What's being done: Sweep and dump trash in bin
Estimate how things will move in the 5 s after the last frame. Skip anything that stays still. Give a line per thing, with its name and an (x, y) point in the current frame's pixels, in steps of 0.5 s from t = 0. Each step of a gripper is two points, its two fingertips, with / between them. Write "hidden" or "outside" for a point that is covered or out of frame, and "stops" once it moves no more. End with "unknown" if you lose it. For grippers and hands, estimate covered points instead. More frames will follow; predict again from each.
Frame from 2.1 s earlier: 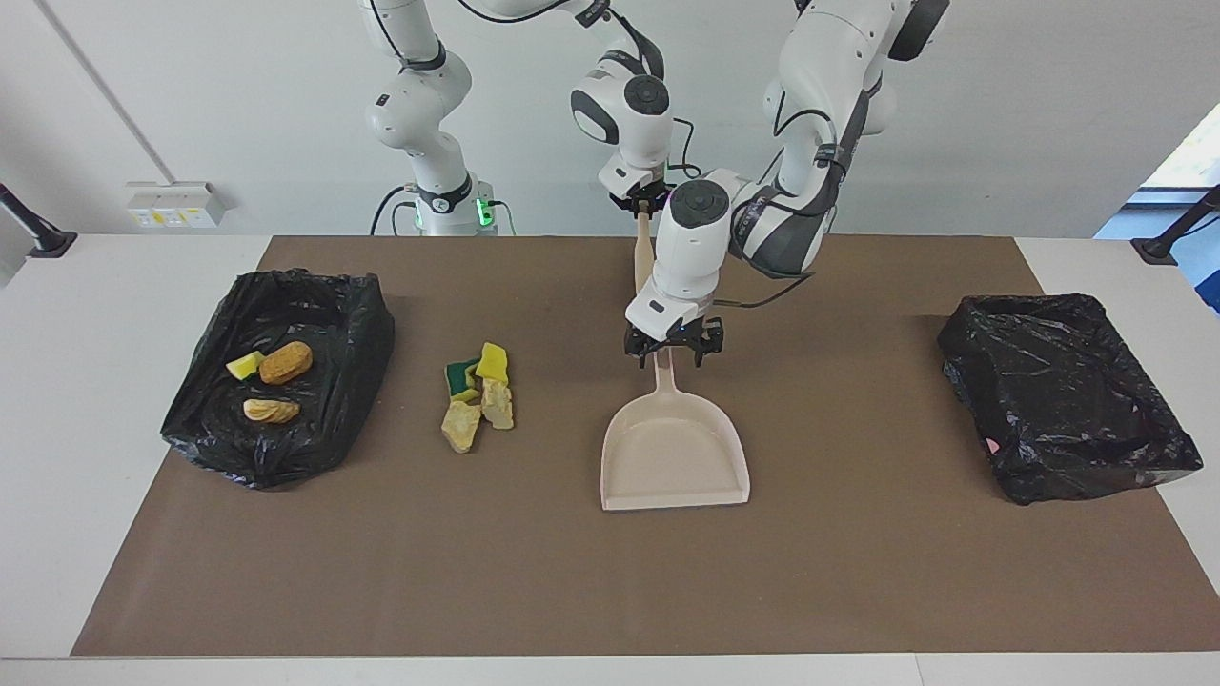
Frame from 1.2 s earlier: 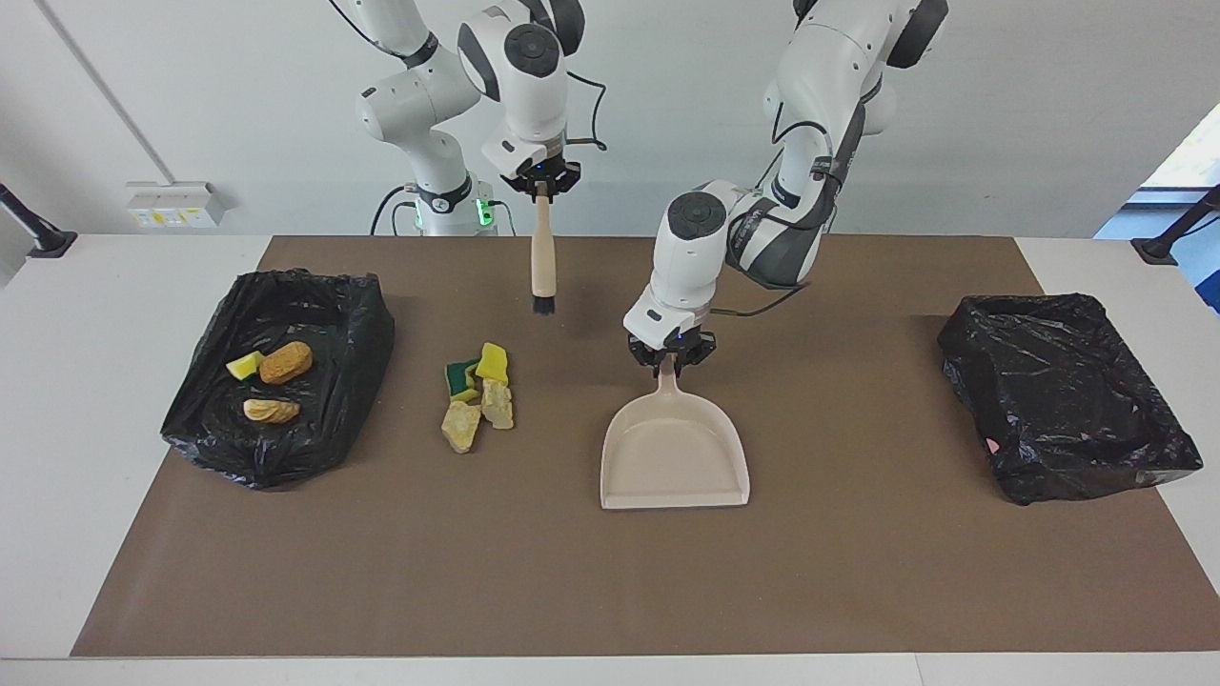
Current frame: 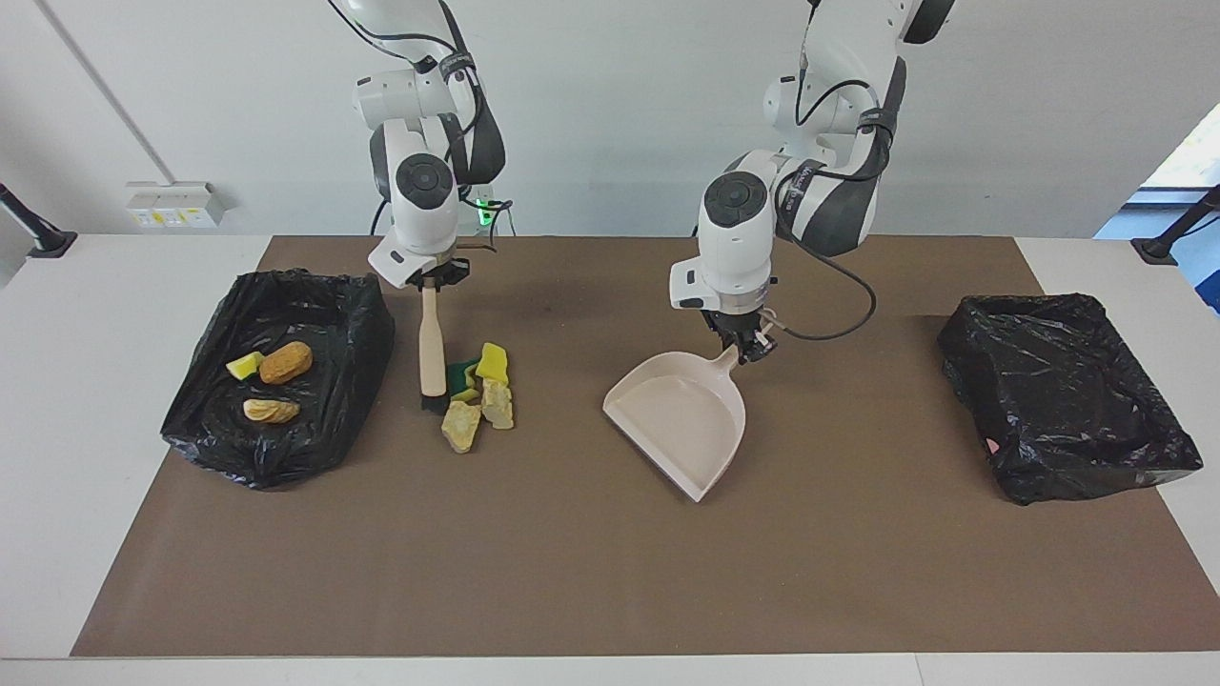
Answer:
beige dustpan: (679, 417) (681, 393) (675, 381) stops
beige hand brush: (431, 349) (465, 362) (525, 373) (588, 357) (622, 345) (563, 349) (497, 365) (447, 410) (480, 427) (546, 399) (604, 374)
green and yellow sponge: (463, 379) (488, 379) (552, 390) (618, 379) (655, 372) (657, 377) (659, 382) (661, 385) (662, 385) (663, 385) (672, 384)
yellow sponge piece: (492, 362) (511, 368) (573, 381) (641, 370) (681, 366) (682, 368) (683, 370) stops
pale bread chunk: (459, 425) (473, 434) (482, 438) (482, 438) (482, 438) (482, 438) (482, 438) (484, 440) (503, 442) (572, 414) (633, 392)
pale bread chunk: (496, 402) (511, 408) (550, 430) (568, 425) (568, 425) (568, 425) (568, 425) (568, 425) (571, 425) (610, 426) (647, 423)
robot's right gripper: (422, 288)/(436, 288) (453, 301)/(468, 300) (514, 313)/(527, 311) (570, 297)/(583, 294) (607, 282)/(620, 278) (585, 278)/(598, 273) (474, 297)/(489, 295) (416, 349)/(432, 348) (453, 361)/(468, 358) (519, 341)/(533, 338) (577, 316)/(590, 312)

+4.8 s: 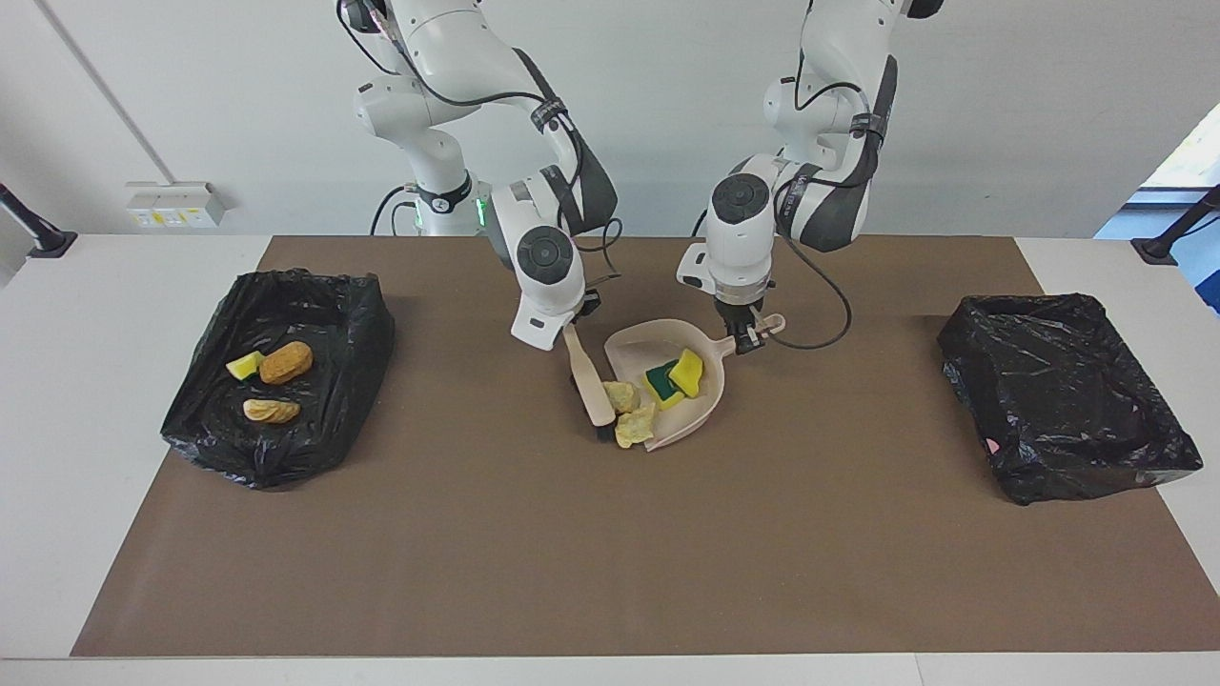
beige dustpan: (669, 379) (669, 379) (673, 379) (682, 377) (730, 360) (825, 337) (961, 328) (1077, 324) (1120, 348) (1136, 347) (1155, 343)
beige hand brush: (589, 381) (631, 360) (625, 357) (592, 346) (586, 315) (605, 288) (612, 290) (613, 297) stops
green and yellow sponge: (663, 385) (688, 381) (685, 382) (685, 380) (733, 363) (832, 338) (976, 324) (1090, 320) (1127, 344) (1133, 349) (1118, 357)
yellow sponge piece: (688, 372) (699, 370) (699, 371) (703, 369) (751, 354) (848, 332) (990, 317) (1106, 312) (1143, 333) (1143, 331) (1113, 341)
pale bread chunk: (618, 396) (663, 383) (663, 384) (659, 383) (705, 366) (801, 342) (944, 330) (1060, 326) (1096, 350) (1102, 353) (1081, 365)
pale bread chunk: (635, 427) (669, 416) (672, 415) (673, 413) (720, 398) (820, 376) (973, 364) (1094, 359) (1130, 387) (1134, 392) (1103, 405)
robot's left gripper: (734, 339)/(741, 352) (734, 339)/(741, 352) (740, 343)/(746, 356) (742, 344)/(748, 358) (786, 335)/(791, 350) (893, 306)/(901, 321) (1045, 282)/(1059, 295) (1162, 280)/(1178, 293) (1216, 297)/outside outside outside
robot's right gripper: (559, 325)/(573, 320) (606, 301)/(619, 296) (603, 301)/(616, 295) (560, 292)/(574, 287) (551, 253)/(566, 252) (595, 224)/(610, 223) (599, 235)/(612, 234) (608, 246)/(621, 246) (610, 248)/(623, 247) (609, 250)/(624, 250) (604, 252)/(644, 250)

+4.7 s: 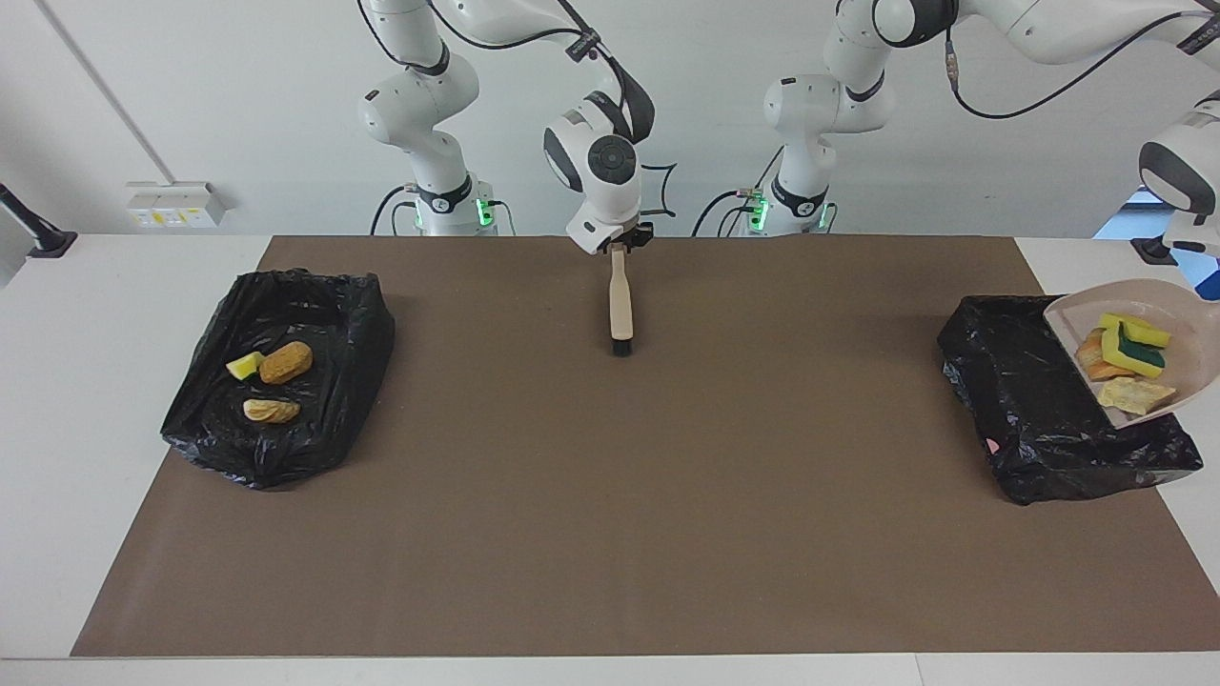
beige dustpan: (1142, 349) (1163, 340) (1172, 336) (1156, 343) (1141, 349) (1061, 380) (932, 424) (829, 452) (760, 467) (705, 470) (649, 481)
green and yellow sponge: (1132, 353) (1109, 359) (1089, 369) (1085, 380) stops
yellow sponge piece: (1138, 332) (1098, 346) (1073, 359) (1076, 362) hidden (1079, 360) stops
pale bread chunk: (1102, 356) (1070, 371) (1042, 382) stops
pale bread chunk: (1134, 396) (1086, 410) (1049, 420) (1048, 418) (1048, 415) hidden (1048, 415) stops
robot's left gripper: outside outside outside outside outside (1149, 309)/(1169, 323) (984, 349)/(1003, 360) (841, 372)/(860, 378) (757, 382)/(775, 384) (694, 386)/(712, 387) (643, 400)/(661, 401)
robot's right gripper: (607, 250)/(627, 250) (600, 263)/(645, 261) (552, 306)/(603, 306) (486, 317)/(543, 316) (400, 288)/(465, 288) (354, 260)/(423, 263) (280, 206)/(353, 211) (228, 184)/(300, 190) (245, 215)/(312, 221) stops

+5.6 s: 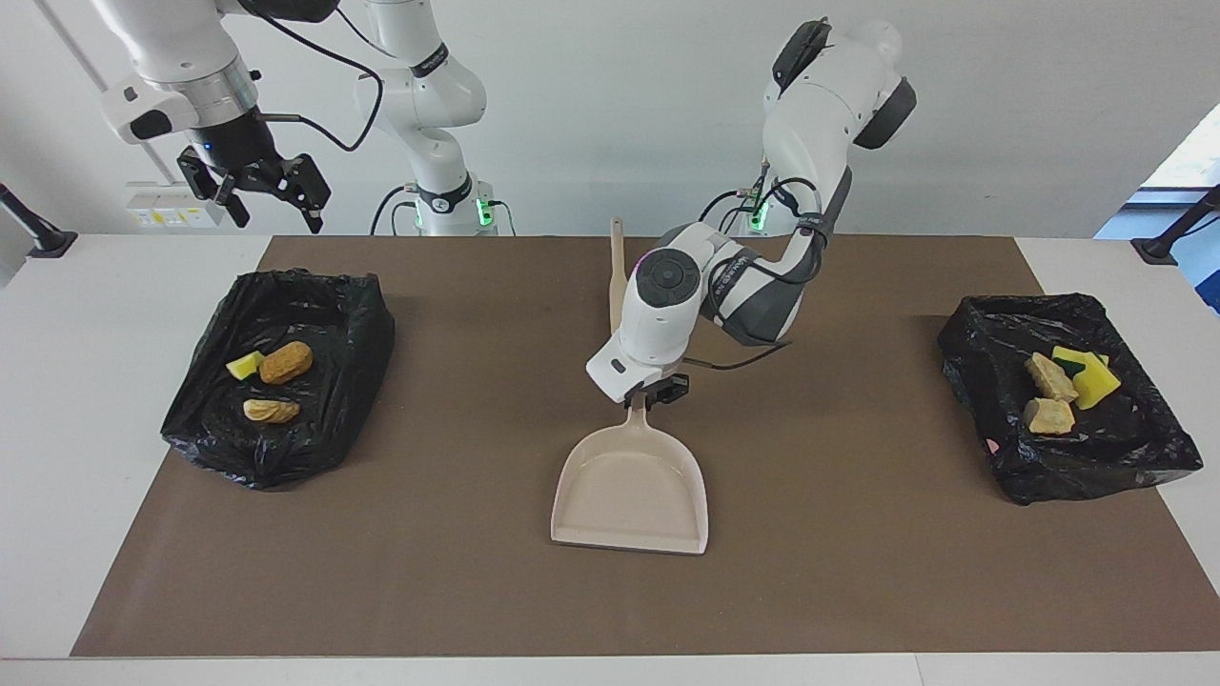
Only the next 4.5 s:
robot's left gripper: (629, 404)/(647, 406) (626, 403)/(658, 406) (694, 375)/(752, 376) (808, 307)/(870, 305) (906, 224)/(972, 225) (934, 188)/(1004, 192) (935, 187)/(1007, 192) stops

